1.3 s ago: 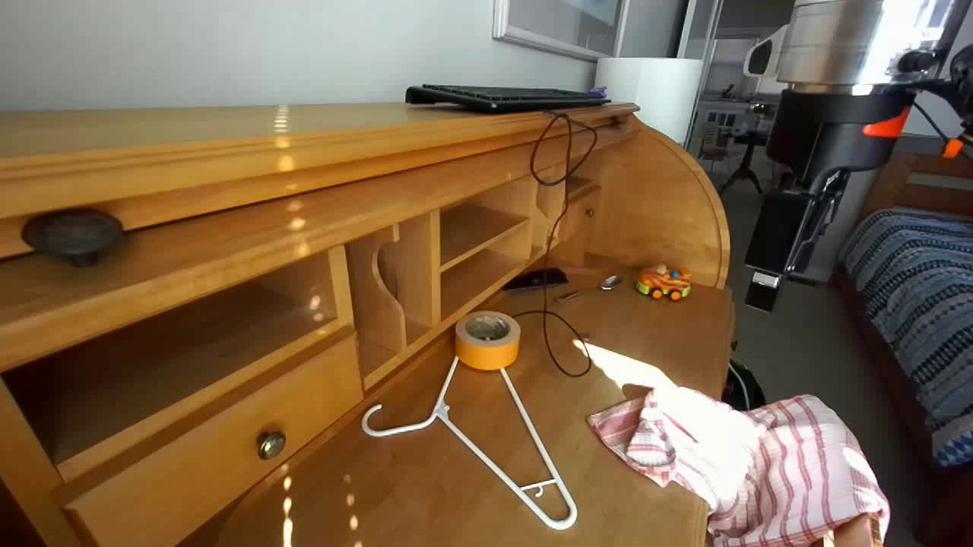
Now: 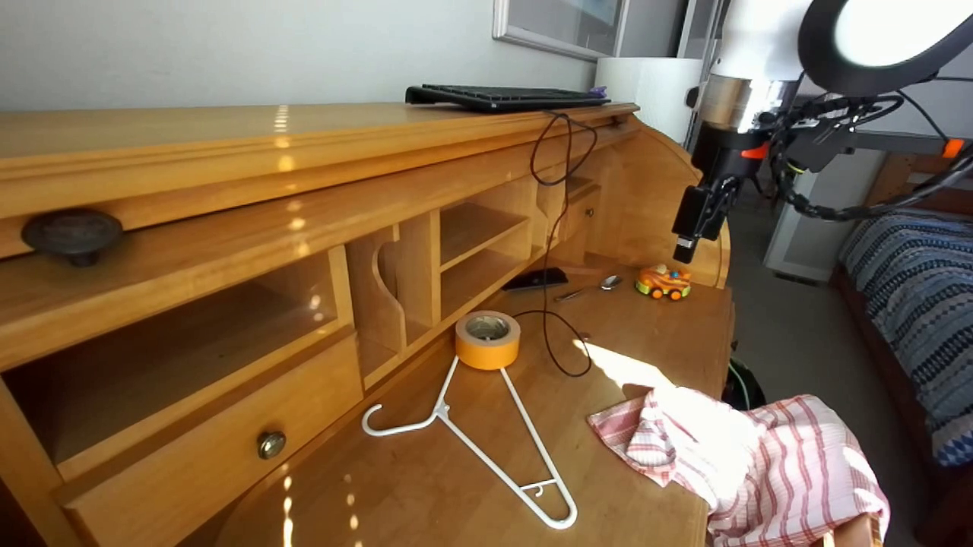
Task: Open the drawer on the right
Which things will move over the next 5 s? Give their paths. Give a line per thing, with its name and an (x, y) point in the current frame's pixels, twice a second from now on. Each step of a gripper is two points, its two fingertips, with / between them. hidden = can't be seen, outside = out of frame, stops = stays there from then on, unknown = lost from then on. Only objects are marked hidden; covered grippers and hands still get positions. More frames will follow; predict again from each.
gripper: (707, 239)/(684, 261) (687, 255)/(666, 276) (680, 244)/(661, 265) (654, 204)/(638, 228) (646, 212)/(626, 232) (641, 204)/(621, 224) (627, 203)/(607, 219) (613, 203)/(597, 218) (599, 211)/(588, 222) (591, 215)/(588, 218) (592, 215)/(588, 218)

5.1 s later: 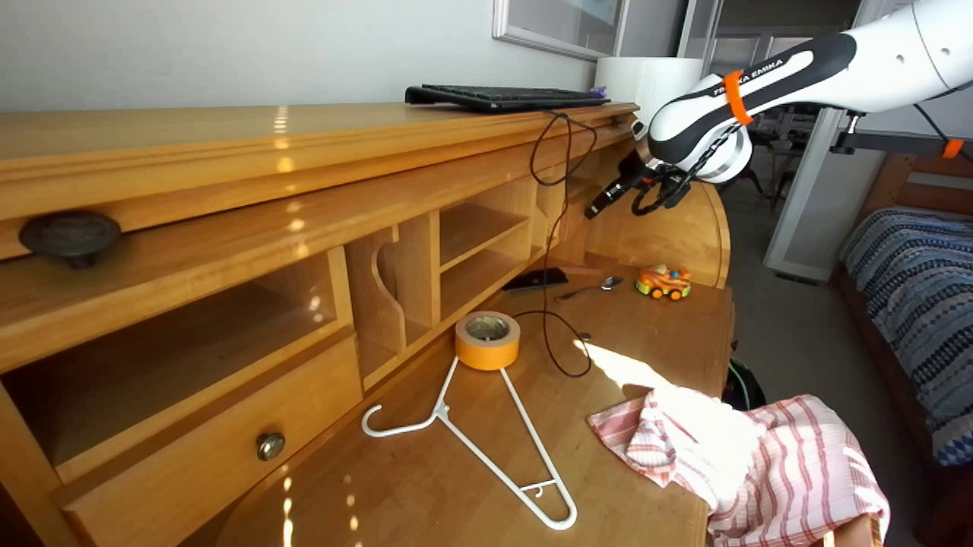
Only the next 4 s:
small wooden drawer: (569, 210) (576, 212) (583, 214) (590, 216) stops
gripper: (592, 216)/(588, 219) (603, 218)/(600, 221) (618, 223)/(615, 226) (624, 225)/(621, 228) (630, 227)/(627, 231) (634, 225)/(627, 233) (654, 210)/(640, 228) (707, 202)/(690, 221) (715, 157)/(690, 174)

